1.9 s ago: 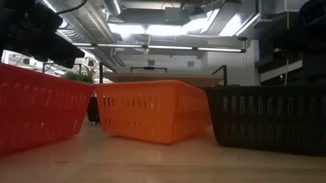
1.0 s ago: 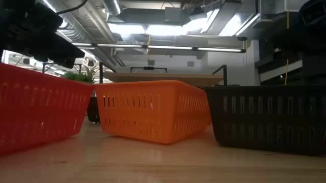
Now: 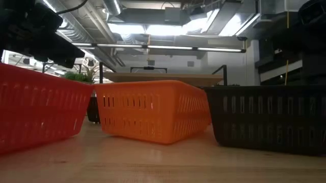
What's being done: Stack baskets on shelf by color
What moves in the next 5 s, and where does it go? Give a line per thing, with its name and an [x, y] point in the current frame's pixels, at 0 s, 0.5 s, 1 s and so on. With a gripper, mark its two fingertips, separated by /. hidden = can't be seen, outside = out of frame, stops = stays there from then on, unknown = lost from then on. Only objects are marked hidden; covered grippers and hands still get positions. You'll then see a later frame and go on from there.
robot's left gripper: [83, 53]/[80, 51] [84, 49]/[81, 48] [90, 8]/[88, 5] [91, 35]/[88, 32] [48, 69]/[43, 67] [15, 76]/[8, 73] [46, 110]/[41, 112] [76, 98]/[74, 99] [82, 77]/[79, 77] [63, 79]/[55, 77] [50, 94]/[42, 94]
robot's right gripper: [285, 31]/[274, 36] [286, 6]/[275, 15] outside outside outside outside/[301, 2] outside/[300, 3] outside/[294, 7] outside/[294, 8] [308, 2]/[293, 15] [308, 2]/[293, 15]

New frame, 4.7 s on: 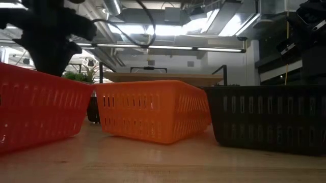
orange plastic basket: hidden hidden hidden [86, 59] [124, 46] [126, 58] [129, 61] [131, 64] stops
robot's left gripper: [53, 85]/[45, 84] [49, 106]/[41, 107] [47, 103]/[47, 103] [94, 42]/[94, 42] [128, 49]/[128, 49] [129, 62]/[129, 62] [130, 68]/[130, 68] [133, 62]/[132, 62] [133, 61]/[132, 61] [140, 37]/[139, 37] [113, 33]/[110, 30]
robot's right gripper: [308, 2]/[293, 15] [308, 2]/[293, 15] [308, 6]/[293, 19] [308, 9]/[293, 22] stops

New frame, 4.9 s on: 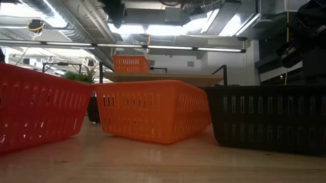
orange plastic basket: [154, 111] [154, 111] [154, 111] [154, 111] [157, 111] [159, 111] [159, 111] [159, 98] [158, 48] [144, 40] [136, 45]
robot's left gripper: [118, 29]/[117, 27] [105, 54]/[101, 51] [129, 49]/[123, 44] [132, 69]/[124, 66] [125, 93]/[117, 92] [136, 94]/[129, 93] [134, 107]/[126, 107] [131, 110]/[131, 110] [150, 28]/[150, 28] [141, 24]/[141, 24] [133, 46]/[133, 46]

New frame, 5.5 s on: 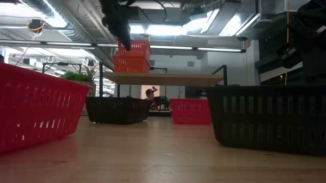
orange plastic basket: [134, 51] [133, 56] [131, 61] stops
black plastic basket: [119, 110] [119, 110] [119, 110] [119, 110] [119, 110] [119, 110] [119, 110] [119, 110] [121, 107] [132, 90] [143, 73]
robot's left gripper: [130, 51]/[130, 51] [127, 52]/[127, 52] [134, 48]/[133, 48] [149, 47]/[149, 48] [147, 55]/[147, 56] [156, 35]/[156, 35] [139, 18]/[138, 16] [118, 59]/[116, 58] [111, 86]/[105, 86] [111, 104]/[105, 106] [111, 101]/[111, 101]
robot's right gripper: [309, 10]/[294, 23] [309, 10]/[294, 23] [309, 10]/[294, 23] [309, 10]/[294, 23] [309, 11]/[294, 24] [309, 11]/[294, 24] [293, 16]/[282, 27] outside/[279, 12] [288, 9]/[278, 21] [289, 9]/[278, 21] [296, 5]/[284, 18]

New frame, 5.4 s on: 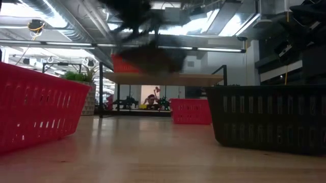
black plastic basket: [152, 60] [155, 61] [158, 62] [161, 63] [163, 65] stops
robot's left gripper: [141, 29]/[141, 29] [174, 32]/[174, 32] [168, 51]/[168, 51] [165, 59]/[165, 59] [166, 60]/[166, 60] [172, 35]/[172, 36] [162, 36]/[161, 36] [155, 63]/[155, 63] [157, 61]/[156, 61] [127, 37]/[125, 35] [92, 46]/[89, 44]
robot's right gripper: [296, 5]/[284, 18] [296, 5]/[284, 18] [296, 8]/[284, 20] [296, 7]/[284, 20] [296, 7]/[284, 20] [296, 7]/[284, 20] [296, 7]/[284, 20] [296, 7]/[284, 20] [296, 7]/[284, 20] outside outside/[260, 4]

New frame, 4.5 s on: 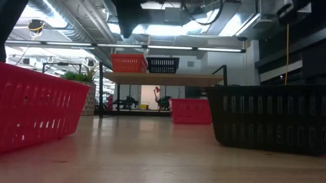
red plastic basket: [192, 111] [192, 111] [192, 111] [192, 111] [192, 111] [187, 87] [178, 47] [208, 31] [204, 48] [198, 60] [199, 64]
robot's left gripper: [127, 37]/[125, 35] [92, 46]/[89, 44] [83, 76]/[81, 76] [86, 83]/[84, 82] [85, 83]/[84, 83] [85, 83]/[84, 83] [80, 87]/[78, 87] [79, 85]/[79, 85] [80, 67]/[80, 67] [83, 69]/[81, 69] [83, 70]/[81, 69]
robot's right gripper: outside outside/[260, 4] [247, 57]/[249, 65] [208, 76]/[211, 81] [194, 101]/[195, 102] [193, 108]/[193, 108] [179, 33]/[179, 33] [217, 23]/[217, 23] [204, 46]/[204, 46] [200, 58]/[200, 58] [202, 61]/[202, 61]

